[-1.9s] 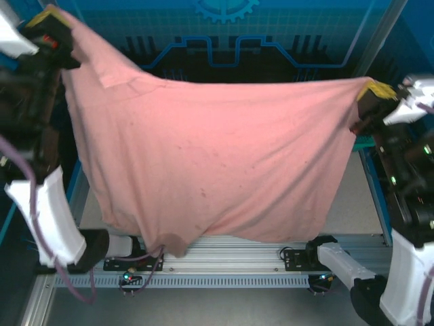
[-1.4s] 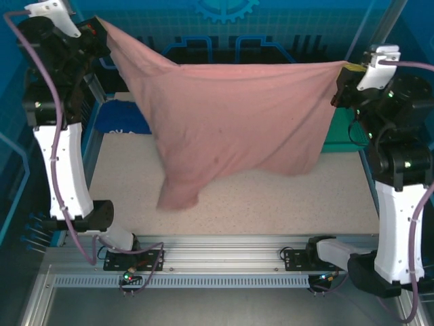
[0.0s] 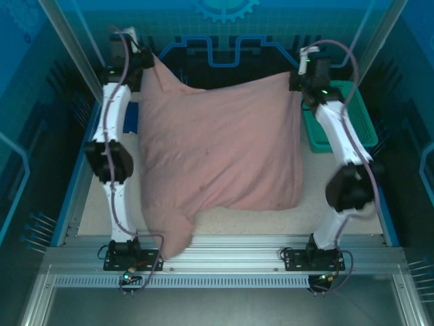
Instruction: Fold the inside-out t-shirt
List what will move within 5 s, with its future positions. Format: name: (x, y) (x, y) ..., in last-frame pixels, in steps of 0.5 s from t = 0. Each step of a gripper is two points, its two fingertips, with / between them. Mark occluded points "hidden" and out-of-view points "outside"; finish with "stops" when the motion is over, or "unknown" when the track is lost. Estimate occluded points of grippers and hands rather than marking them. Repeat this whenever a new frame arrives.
pink t-shirt: (214, 153) (202, 162) (202, 163) (210, 158) (216, 152) stops
robot's left gripper: (146, 53)/(148, 52) (153, 96)/(167, 89) (166, 164)/(179, 155) (184, 166)/(197, 159) (193, 146)/(206, 139) (175, 156)/(190, 150) (155, 195)/(171, 188) (148, 191)/(164, 182) (155, 196)/(171, 188) (172, 215)/(181, 213) (176, 220)/(189, 219)
robot's right gripper: (299, 73)/(300, 73) (274, 108)/(284, 108) (257, 155)/(266, 157) (280, 148)/(288, 149) (286, 131)/(294, 132) (280, 169)/(292, 171) (235, 192)/(246, 189) (193, 199)/(200, 196) (208, 187)/(210, 186) stops

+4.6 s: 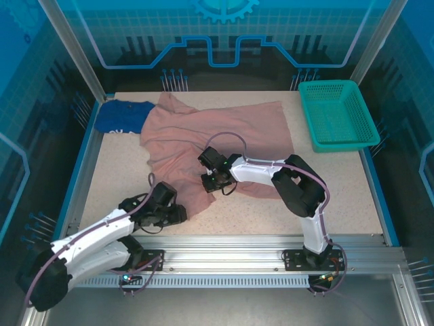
robot's left gripper: (174, 219)/(183, 216) (176, 220)/(190, 219) (177, 219)/(188, 220) (178, 203)/(178, 203) (175, 204)/(176, 204) (183, 209)/(183, 209) (183, 206)/(189, 205) (182, 201)/(191, 200) (185, 201)/(190, 200) (178, 198)/(178, 198) (178, 199)/(179, 199)
robot's right gripper: (208, 187)/(211, 186) (208, 187)/(211, 186) (208, 187)/(211, 186) (208, 187)/(211, 186) (207, 188)/(211, 186) (207, 186)/(214, 183) (209, 189)/(216, 186) (209, 191)/(216, 188) (210, 191)/(217, 188) (256, 182)/(270, 180) (291, 191)/(305, 197)

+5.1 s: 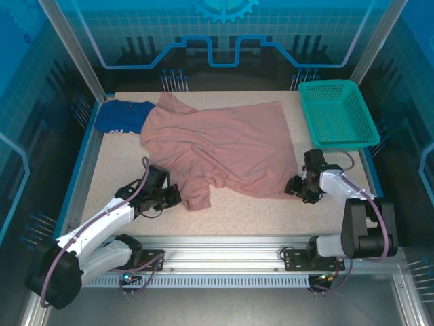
pink t-shirt: (217, 149) (217, 149) (216, 148) (212, 151) (209, 161) (209, 140) (200, 85) (183, 134) (210, 169) (210, 163) (209, 163)
robot's left gripper: (178, 198)/(179, 198) (177, 196)/(177, 196) (148, 175)/(148, 175) (117, 138)/(117, 138) (14, 106)/(14, 106) (96, 34)/(96, 34) (71, 28)/(72, 28) outside (105, 35)/(106, 35) (160, 76)/(171, 72) (158, 113)/(170, 104)
robot's right gripper: (289, 192)/(302, 198) (293, 193)/(295, 194) (305, 171)/(305, 171) (329, 127)/(329, 127) (406, 123)/(407, 123) (346, 79)/(347, 79) (351, 73)/(351, 73) (383, 109)/(383, 109) (339, 80)/(339, 80) (280, 82)/(289, 83) (277, 144)/(289, 144)

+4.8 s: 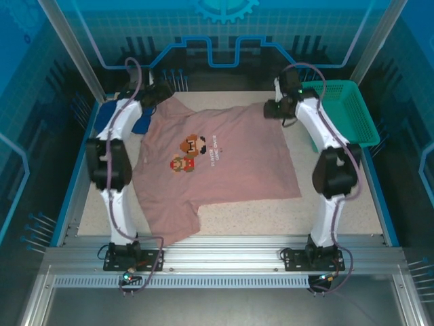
pink t-shirt: (209, 163) (209, 163) (209, 163) (211, 161) (213, 158) (216, 153) (217, 151) stops
robot's left gripper: (157, 98)/(170, 90) (174, 152)/(187, 144) (171, 162)/(185, 156) (166, 205)/(181, 201) (165, 212)/(181, 208) (191, 190)/(206, 187) (178, 186)/(193, 184) (162, 198)/(177, 195) (167, 198)/(177, 197) (181, 196)/(181, 196) (170, 175)/(171, 175)
robot's right gripper: (268, 113)/(279, 114) (290, 186)/(303, 189) (289, 191)/(301, 194) (294, 187)/(294, 187) (298, 173)/(298, 173) (301, 171)/(301, 171) (302, 169)/(302, 169) (302, 169)/(302, 169) (302, 168)/(302, 168) (302, 168)/(302, 168) (298, 154)/(298, 154)

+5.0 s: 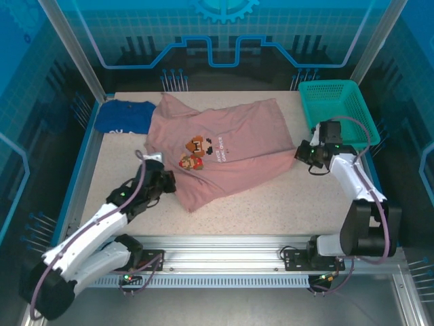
pink t-shirt: (216, 148) (224, 127) (224, 154) (220, 167) (211, 157) (212, 157) (221, 159) (225, 160) stops
robot's left gripper: (171, 176)/(171, 176) (108, 115)/(108, 115) (5, 72)/(5, 72) (143, 45)/(143, 45) (166, 112)/(181, 108) (169, 147)/(184, 140) (180, 154)/(195, 149) (185, 148)/(200, 145) (181, 147)/(197, 142) (195, 164)/(210, 161) (183, 179)/(199, 176)
robot's right gripper: (298, 154)/(298, 154) (338, 105)/(338, 105) (388, 114)/(388, 114) (312, 82)/(312, 83) (265, 120)/(276, 121) (276, 154)/(286, 155) (300, 170)/(308, 172) (300, 174)/(308, 176) (303, 176)/(315, 180) (311, 192)/(322, 197) (314, 190)/(315, 190)

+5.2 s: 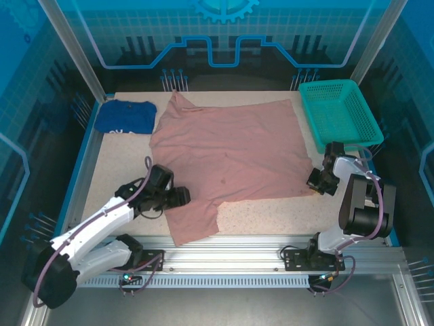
pink t-shirt: (225, 160) (225, 160) (225, 160) (225, 160) (226, 157) (227, 149) (227, 144) stops
robot's left gripper: (170, 202)/(187, 198) (165, 235)/(180, 233) (175, 240)/(185, 238) (178, 238)/(180, 238) (176, 219)/(176, 219) (174, 187)/(175, 187) (171, 161)/(172, 161) (171, 152)/(171, 152) stops
robot's right gripper: (314, 190)/(315, 190) (313, 189)/(313, 189) (312, 189)/(313, 189) (313, 189)/(313, 189) (313, 186)/(314, 186) (314, 171)/(315, 171) (311, 162)/(313, 162) (308, 156)/(310, 156) (307, 153)/(309, 153) (305, 150)/(307, 150) (301, 144)/(303, 144)

